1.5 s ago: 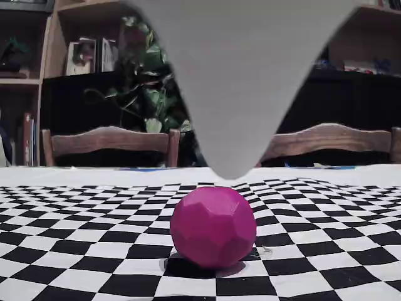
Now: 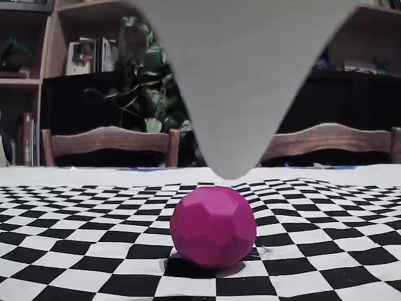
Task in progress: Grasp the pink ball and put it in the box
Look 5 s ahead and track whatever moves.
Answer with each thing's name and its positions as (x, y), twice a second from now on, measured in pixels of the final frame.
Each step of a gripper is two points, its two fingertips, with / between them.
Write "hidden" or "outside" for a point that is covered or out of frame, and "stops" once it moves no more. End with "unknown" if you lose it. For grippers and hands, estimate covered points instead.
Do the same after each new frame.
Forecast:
pink faceted ball: (213, 228) (215, 227) (217, 227) (219, 227) (211, 227) (203, 227) (195, 228) (189, 228) (183, 228) (176, 228) (169, 228)
black and white gripper: (226, 171)/(231, 177) outside outside outside outside outside outside outside outside (110, 77)/(250, 70) (106, 111)/(252, 106)

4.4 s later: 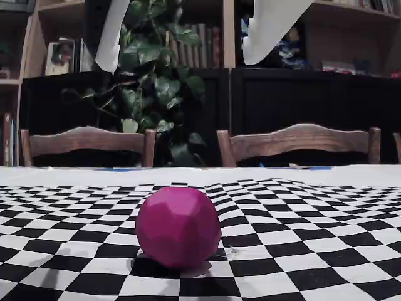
pink faceted ball: (178, 228) (171, 228) (166, 228) (162, 228) (166, 228) (173, 228) stops
black and white gripper: (110, 70)/(249, 63) (107, 104)/(252, 99) (103, 135)/(254, 132) (100, 165)/(255, 163) (99, 182)/(256, 181) (100, 197)/(257, 197) (101, 206)/(257, 206) (105, 198)/(255, 198) (108, 204)/(254, 204) (111, 210)/(253, 210) (113, 216)/(253, 216)

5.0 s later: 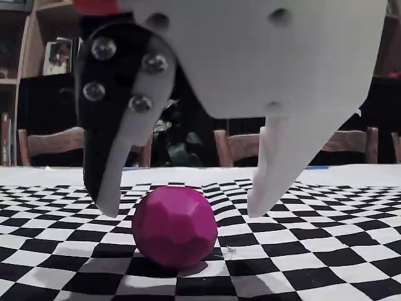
pink faceted ball: (175, 228) (175, 227) (175, 227) (175, 227) (177, 227) (179, 227) (186, 227) (198, 220) (208, 201) (208, 144) (207, 94)
black and white gripper: (113, 216)/(253, 216) (116, 219)/(252, 219) (118, 222)/(251, 222) (121, 225)/(250, 225) (121, 229)/(250, 229) (121, 233)/(250, 234) (136, 236)/(250, 235) (152, 232)/(252, 229) (163, 216)/(254, 213) (164, 160)/(251, 156) (165, 112)/(249, 108)

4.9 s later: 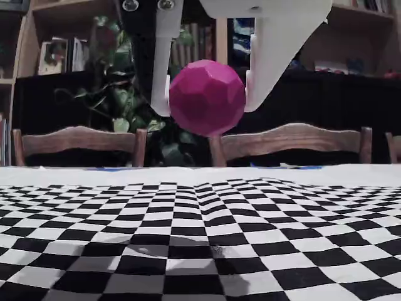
pink faceted ball: (207, 98) (207, 80) (206, 63) (206, 46) (206, 29) (206, 11) (206, 4) (206, 7) (206, 22) (206, 46) (206, 70)
black and white gripper: (165, 115)/(249, 111) (165, 98)/(249, 94) (164, 81)/(249, 76) (163, 64)/(249, 59) (164, 47)/(248, 42) (164, 29)/(247, 25) (164, 22)/(246, 17) (164, 24)/(247, 20) (164, 40)/(247, 35) (164, 64)/(248, 59) (164, 88)/(249, 83)

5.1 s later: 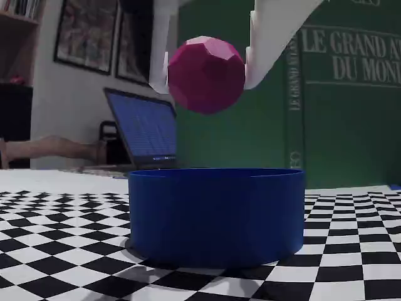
pink faceted ball: (206, 75) (207, 78) (207, 81) (207, 86) (207, 98) (207, 111) (208, 121) (208, 129) (209, 137) stops
black and white gripper: (164, 93)/(249, 88) (166, 95)/(247, 90) (168, 97)/(246, 93) (171, 101)/(244, 97) (172, 113)/(243, 109) (173, 125)/(242, 121) (173, 135)/(242, 131) (174, 142)/(242, 139) (175, 150)/(242, 147) stops

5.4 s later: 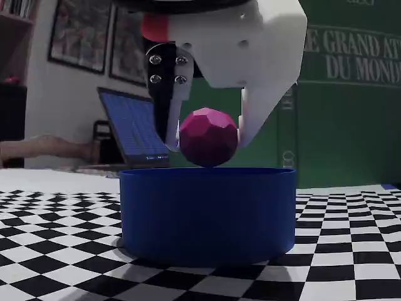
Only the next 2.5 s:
black and white gripper: (175, 150)/(241, 147) (147, 121)/(237, 122) outside outside outside (225, 154)/(231, 160)

